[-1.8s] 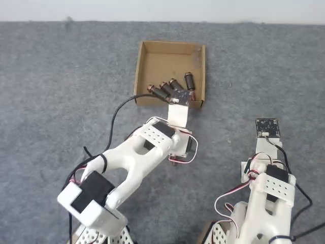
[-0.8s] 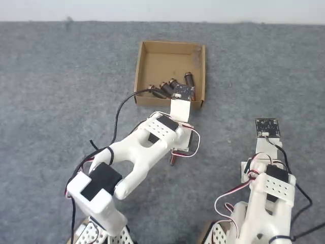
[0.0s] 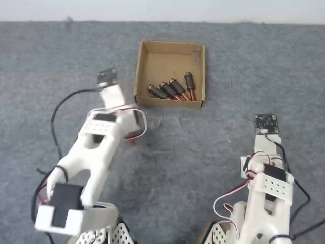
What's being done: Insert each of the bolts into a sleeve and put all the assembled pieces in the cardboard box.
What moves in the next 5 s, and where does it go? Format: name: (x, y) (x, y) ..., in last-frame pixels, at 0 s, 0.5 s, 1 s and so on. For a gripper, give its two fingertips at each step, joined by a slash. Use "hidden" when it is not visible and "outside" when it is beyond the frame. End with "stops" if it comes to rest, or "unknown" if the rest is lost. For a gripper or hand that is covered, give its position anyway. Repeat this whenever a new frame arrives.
copper bolt: (128, 132) (115, 139) (110, 142) (110, 142) (110, 142) (112, 137) (121, 116) (130, 94) (155, 77) (182, 83) (191, 93)
black sleeve: hidden hidden (214, 93) (202, 88) (185, 97) (188, 111) (189, 116) (191, 121) (192, 123) stops
left gripper: (124, 126)/(131, 124) (110, 133)/(117, 131) (105, 136)/(112, 134) (105, 136)/(112, 134) (105, 136)/(112, 134) (107, 131)/(114, 129) (116, 109)/(123, 108) (126, 87)/(133, 86) (150, 73)/(158, 74) (178, 80)/(186, 82) (187, 89)/(194, 92)
right gripper: (252, 160)/(262, 161) (226, 125)/(235, 123) (208, 92)/(219, 89) (196, 86)/(208, 84) (179, 96)/(191, 94) (182, 109)/(194, 107) (184, 114)/(195, 112) (186, 119)/(197, 116) (186, 121)/(198, 118) stops

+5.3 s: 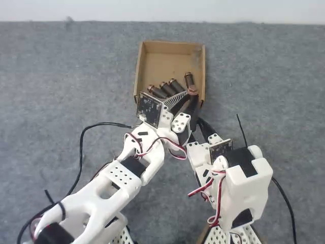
copper bolt: (192, 96) (190, 95) (188, 94) (189, 95) (190, 103) (189, 112) (190, 118) (194, 121) (194, 122) (194, 115) (196, 94)
black sleeve: (192, 125) (192, 125) (191, 125) (191, 125) (191, 124) (191, 124) (192, 124) (194, 124) (194, 124) (194, 117) (196, 95)
left gripper: (188, 93)/(196, 95) (186, 91)/(194, 94) (184, 90)/(192, 92) (184, 90)/(192, 93) (185, 99)/(193, 102) (184, 108)/(192, 112) (185, 115)/(197, 120) (179, 117)/(199, 125) (145, 110)/(155, 113) (118, 112)/(123, 112) (110, 125)/(114, 125)
right gripper: (187, 121)/(198, 119) (186, 122)/(197, 120) (185, 122)/(197, 120) (185, 122)/(197, 120) (186, 122)/(197, 119) (186, 121)/(197, 118) (187, 121)/(198, 118) (188, 121)/(200, 117) (188, 121)/(200, 118) (189, 114)/(201, 111) (190, 92)/(201, 90)

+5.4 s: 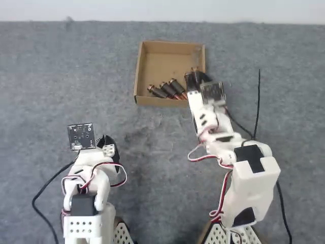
copper bolt: (197, 78) (194, 80) (190, 84) (178, 86) (179, 91) (182, 107) (185, 111) stops
black sleeve: (197, 77) (193, 78) (189, 81) (177, 83) (178, 88) (180, 104) (182, 107) stops
cardboard box: (170, 74) (170, 74) (171, 74) (170, 75) (169, 79) (167, 98) stops
assembled bolt and sleeve: (160, 94) (160, 94) (160, 94) (160, 96) (160, 105) (161, 126) stops
assembled bolt and sleeve: (171, 92) (171, 92) (171, 92) (171, 93) (171, 101) (172, 119) stops
assembled bolt and sleeve: (179, 89) (179, 89) (180, 89) hidden hidden hidden (179, 116) stops
assembled bolt and sleeve: (191, 86) hidden hidden hidden hidden hidden hidden (196, 110) stops
right gripper: (190, 75)/(201, 73) (187, 78)/(198, 76) (184, 82)/(194, 79) (172, 85)/(182, 81) (173, 90)/(183, 86) (175, 106)/(186, 102) (188, 107)/(201, 103) (214, 125)/(226, 123) (227, 144)/(237, 143) (229, 156)/(236, 156) (231, 166)/(235, 167)

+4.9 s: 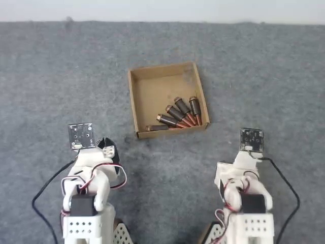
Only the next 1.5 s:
left gripper: (103, 138)/(107, 138) (104, 151)/(109, 151) (105, 154)/(109, 154) (105, 154)/(109, 154)

